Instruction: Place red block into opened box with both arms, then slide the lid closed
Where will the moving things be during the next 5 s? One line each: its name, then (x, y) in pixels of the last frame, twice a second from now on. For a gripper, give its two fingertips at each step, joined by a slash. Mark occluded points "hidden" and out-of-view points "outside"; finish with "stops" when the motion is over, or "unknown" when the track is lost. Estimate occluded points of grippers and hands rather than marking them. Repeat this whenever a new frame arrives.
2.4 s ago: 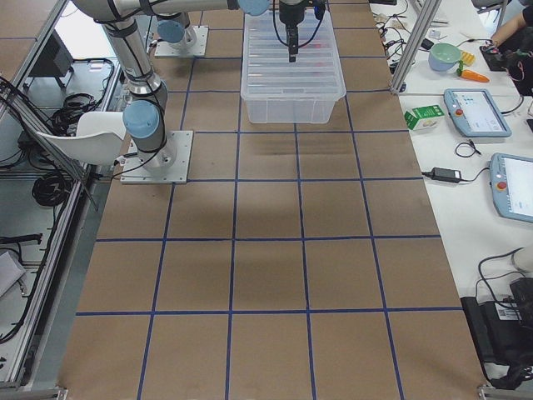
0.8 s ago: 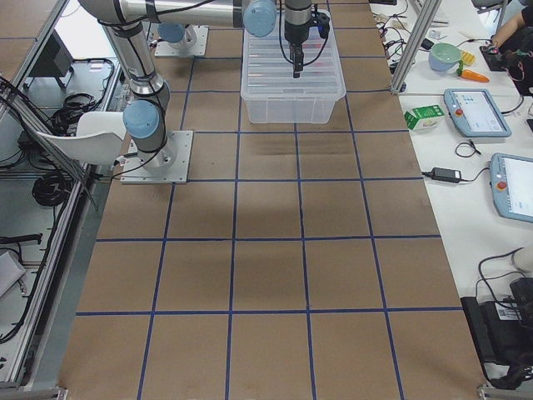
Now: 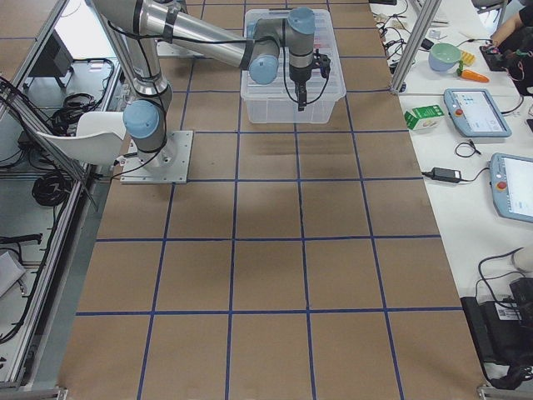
clear plastic box lid: (292, 53) (293, 58) (293, 62) (293, 69) (293, 77) (293, 83) (292, 87) stops
robot's left gripper: outside outside outside outside outside outside/(286, 6) (285, 8)/(285, 16) (285, 15)/(285, 22) (284, 19)/(285, 26) (285, 21)/(285, 24) (291, 8)/(292, 11)
robot's right gripper: (298, 93)/(301, 110) (299, 98)/(302, 115) (301, 109)/(305, 127) (301, 119)/(306, 137) (301, 126)/(306, 144) (301, 130)/(307, 149) (299, 137)/(305, 156) (298, 141)/(304, 160) (298, 141)/(304, 160) (298, 137)/(304, 156) (292, 115)/(298, 134)

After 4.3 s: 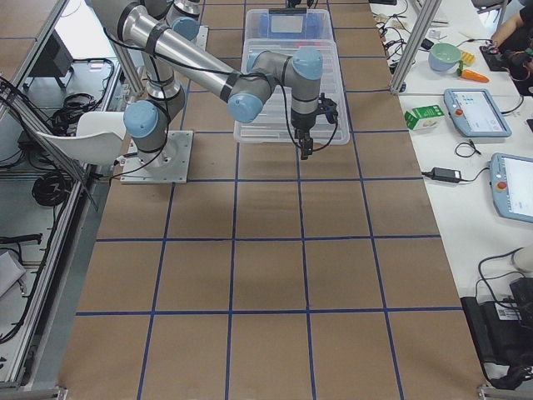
robot's left gripper: (284, 22)/(284, 26) (288, 16)/(288, 19) outside outside outside/(296, 1) (290, 18)/(291, 22) (287, 32)/(288, 36) (286, 42)/(286, 46) (285, 48)/(285, 52) (284, 50)/(285, 54) (286, 43)/(287, 52)
robot's right gripper: (298, 140)/(305, 159) (295, 127)/(300, 146) (289, 95)/(295, 115) (286, 81)/(288, 101) (295, 61)/(295, 79) (300, 53)/(300, 70) stops

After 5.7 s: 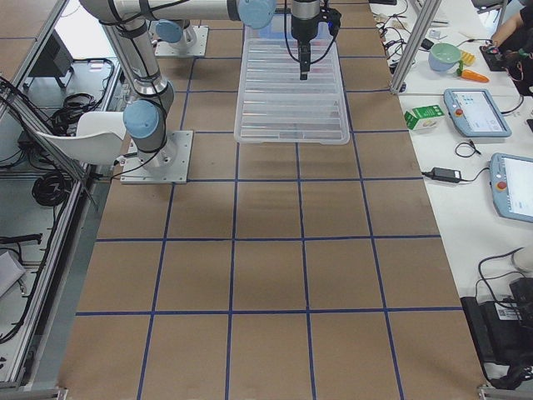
clear plastic box lid: (291, 90) (291, 90) (291, 90) (291, 90) (291, 89) (292, 85) (292, 75) (293, 65) (293, 57) stops
robot's left gripper: (297, 9)/(298, 19) outside outside outside outside outside stops
robot's right gripper: (302, 63)/(304, 80) (298, 88)/(302, 107) (288, 122)/(292, 144) (287, 147)/(290, 168) (285, 147)/(287, 168) (286, 142)/(289, 163) (289, 131)/(291, 152) (290, 116)/(292, 136) (292, 105)/(293, 124) (292, 99)/(295, 116) (297, 92)/(300, 110)

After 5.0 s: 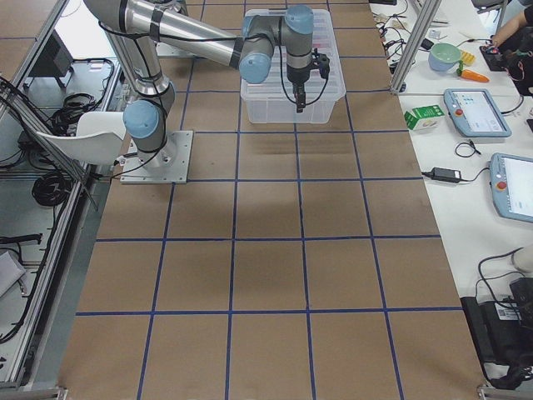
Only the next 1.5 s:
robot's right gripper: (297, 93)/(300, 111) (291, 67)/(295, 85) (285, 50)/(285, 67) (287, 46)/(287, 63)

